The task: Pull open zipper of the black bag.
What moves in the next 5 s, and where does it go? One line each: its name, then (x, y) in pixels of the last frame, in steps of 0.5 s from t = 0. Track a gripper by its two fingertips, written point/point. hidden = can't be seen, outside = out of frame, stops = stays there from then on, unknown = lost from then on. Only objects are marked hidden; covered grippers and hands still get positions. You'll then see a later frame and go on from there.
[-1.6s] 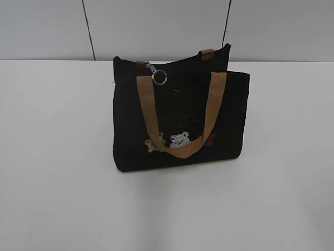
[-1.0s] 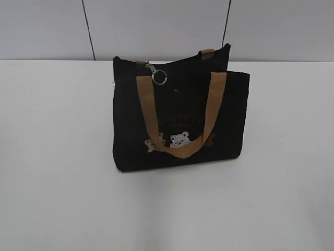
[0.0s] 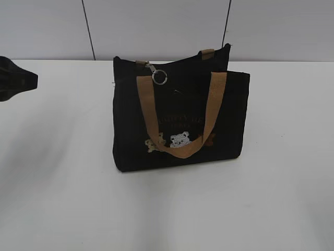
robot's left gripper: (19, 71)/(36, 73) (30, 57)/(47, 60) (55, 96)/(69, 96) (45, 79)/(58, 78) (84, 83)/(92, 85) (87, 82)/(95, 90) (111, 83)/(118, 96) (118, 89)/(124, 104) (123, 85)/(128, 96) (125, 90)/(126, 91) (125, 90)/(126, 91)

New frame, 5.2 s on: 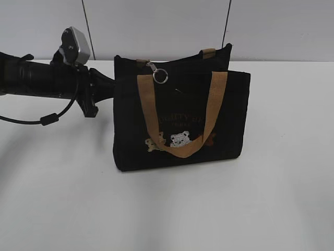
metal ring zipper pull: (159, 74) (159, 74) (159, 74) (159, 73) (159, 73) (160, 72) (159, 72) (161, 69) (163, 65) (164, 63) (162, 67)
robot's right gripper: outside outside (235, 89)/(244, 83) (190, 44)/(196, 35) (154, 77)/(159, 66) (156, 80)/(162, 70) (158, 77)/(160, 75) (162, 75)/(162, 75) (167, 64)/(167, 64) (166, 64)/(166, 64) (164, 67)/(164, 66)

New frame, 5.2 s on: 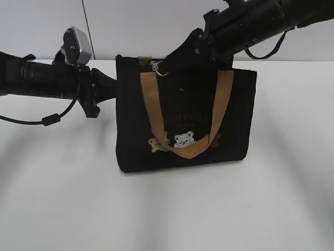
metal ring zipper pull: (161, 68) (162, 74) (162, 75) (162, 75) (162, 75) (163, 74) (164, 72) (166, 70) (176, 66) (199, 63) (233, 59)
robot's right gripper: (163, 66)/(164, 65) (161, 65)/(164, 64) (163, 71)/(166, 68) (157, 67)/(161, 65) (159, 72)/(163, 70) (161, 73)/(163, 72) (161, 71)/(161, 71) (168, 65)/(168, 65) (176, 62)/(176, 62) (202, 58)/(202, 58) (239, 58)/(239, 58)

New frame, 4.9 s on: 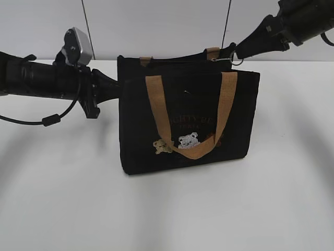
metal ring zipper pull: (231, 59) (243, 59) (232, 63) (228, 64) stops
robot's left gripper: (127, 91)/(127, 92) (127, 91)/(127, 92) (127, 91)/(127, 92) (114, 71)/(124, 82) (90, 58)/(105, 65) (72, 71)/(90, 79) (8, 88)/(34, 94) outside outside outside outside
robot's right gripper: (235, 56)/(235, 56) (250, 57)/(250, 57) (250, 57)/(252, 56) (246, 49)/(262, 47) (267, 46)/(286, 42) (269, 49)/(289, 40) (310, 91)/outside outside outside outside outside

